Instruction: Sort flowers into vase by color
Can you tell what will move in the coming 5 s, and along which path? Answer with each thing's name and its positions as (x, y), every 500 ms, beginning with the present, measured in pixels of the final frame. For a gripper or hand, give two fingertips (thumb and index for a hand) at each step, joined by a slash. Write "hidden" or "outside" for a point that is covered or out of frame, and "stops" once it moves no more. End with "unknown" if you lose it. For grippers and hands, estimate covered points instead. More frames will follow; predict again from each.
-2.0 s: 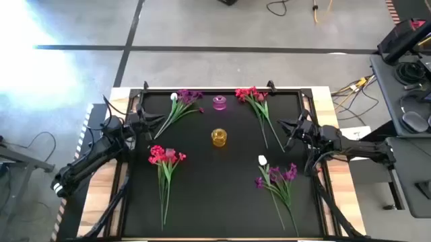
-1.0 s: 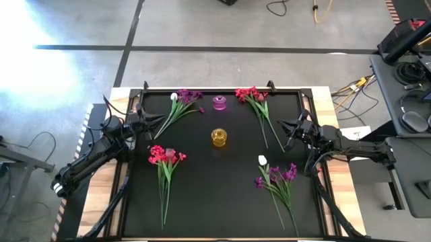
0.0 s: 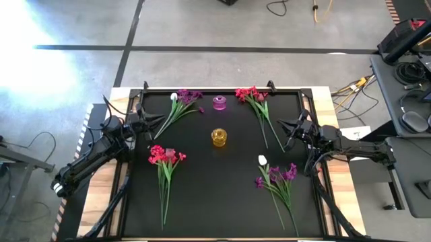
white tulip: (168, 116) (168, 116) (168, 116) (168, 116) (168, 116) (168, 116) (167, 116) (166, 115) (165, 112) (163, 97) (176, 79)
left gripper: (164, 116)/(164, 118) (164, 114)/(164, 116) (162, 112)/(162, 114) (167, 119)/(166, 121) (170, 111)/(168, 113) (169, 115)/(173, 120) (170, 112)/(175, 116) (170, 113)/(173, 115) (169, 110)/(171, 111) (168, 95)/(170, 96) (180, 85)/(181, 87)

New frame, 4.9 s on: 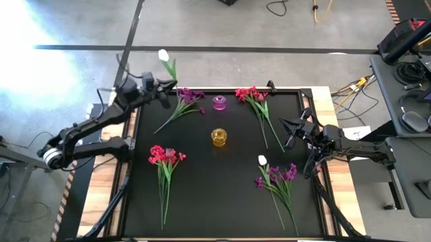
white tulip: (172, 75) (192, 94) (211, 101) (215, 105) (217, 108) (218, 111) (226, 112) (232, 115) stops
left gripper: (176, 81)/(177, 83) (197, 101)/(197, 103) (215, 109)/(215, 111) (218, 112)/(218, 114) (219, 116)/(219, 117) (218, 118)/(218, 120) (222, 118)/(221, 122) (216, 114)/(215, 123) (203, 107)/(204, 114) (198, 104)/(199, 110) (195, 103)/(197, 109)
right gripper: (279, 120)/(281, 118) (279, 120)/(281, 118) (279, 120)/(281, 118) (279, 121)/(281, 119) (279, 121)/(281, 119) (279, 121)/(281, 119) (279, 121)/(281, 119) (276, 122)/(278, 120) (269, 126)/(270, 122) (266, 123)/(269, 118) (265, 118)/(271, 113)

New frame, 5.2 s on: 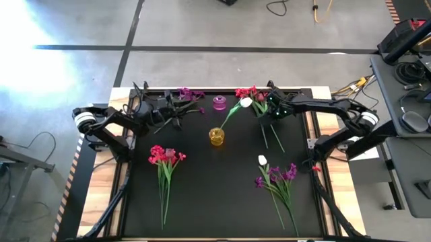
dark pink tulip: (269, 120) (270, 120) (274, 118) (267, 85) (249, 70) (228, 63) (222, 69) (219, 73) (218, 75) (217, 78) (212, 82)
right gripper: (264, 117)/(271, 113) (265, 116)/(270, 113) (268, 113)/(270, 112) (263, 93)/(265, 91) (246, 74)/(246, 71) (227, 66)/(228, 64) (221, 72)/(221, 70) (218, 76)/(219, 74) (218, 78)/(218, 76) stops
human hand: outside outside outside outside (267, 236)/(269, 229) (244, 233)/(245, 226) (237, 232)/(238, 225) (234, 233)/(235, 226) (235, 234)/(236, 227) (236, 234)/(237, 228) (238, 234)/(240, 226)

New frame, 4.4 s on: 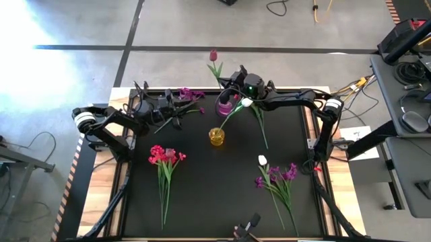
dark pink tulip: (218, 77) (213, 81) (208, 86) stops
right gripper: (218, 81)/(218, 79) (217, 81)/(219, 78) (217, 82)/(220, 76) (226, 80)/(230, 74) (242, 89)/(246, 84) (253, 103)/(256, 98) (255, 109)/(258, 104) (257, 118)/(260, 112) (264, 166)/(270, 164) (276, 195)/(285, 193) (279, 199)/(287, 197)

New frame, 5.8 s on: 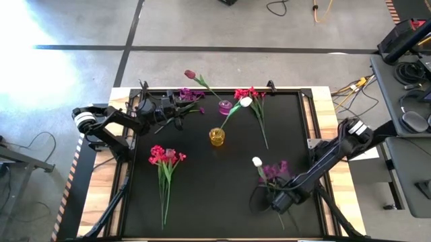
purple flower bunch: (279, 188) (281, 138) (283, 87) (268, 76) (250, 74) (233, 73) (227, 75) (224, 77) (219, 82) (213, 86) (209, 89)
right gripper: (282, 198)/(285, 197) (280, 153)/(282, 151) (277, 108)/(279, 106) (263, 95)/(264, 92) (246, 89)/(247, 87) (229, 84)/(230, 82) (225, 85)/(226, 83) (226, 88)/(227, 85) (233, 86)/(237, 79) (241, 85)/(247, 74) (247, 86)/(255, 71)

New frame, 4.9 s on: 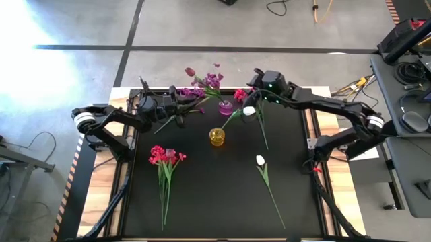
purple flower bunch: (182, 107) (182, 107) (182, 107) (182, 107) (182, 107) (180, 105) (169, 92) (152, 72) (156, 63) (189, 64) (217, 60)
left gripper: (197, 98)/(199, 104) (184, 107)/(186, 113) (170, 115)/(173, 122) (170, 115)/(177, 122) (173, 111)/(180, 118) (173, 111)/(175, 113) (163, 101)/(166, 103) (153, 88)/(155, 90) (166, 81)/(167, 83) (197, 79)/(197, 81) (220, 77)/(220, 79)
right gripper: (247, 84)/(255, 69) (248, 92)/(258, 76) (250, 101)/(261, 83) (250, 102)/(261, 84) (250, 102)/(261, 85) (250, 102)/(261, 85) (250, 102)/(261, 85) (251, 101)/(259, 90) (255, 100)/(258, 96) (252, 94)/(254, 92) (239, 84)/(241, 82)

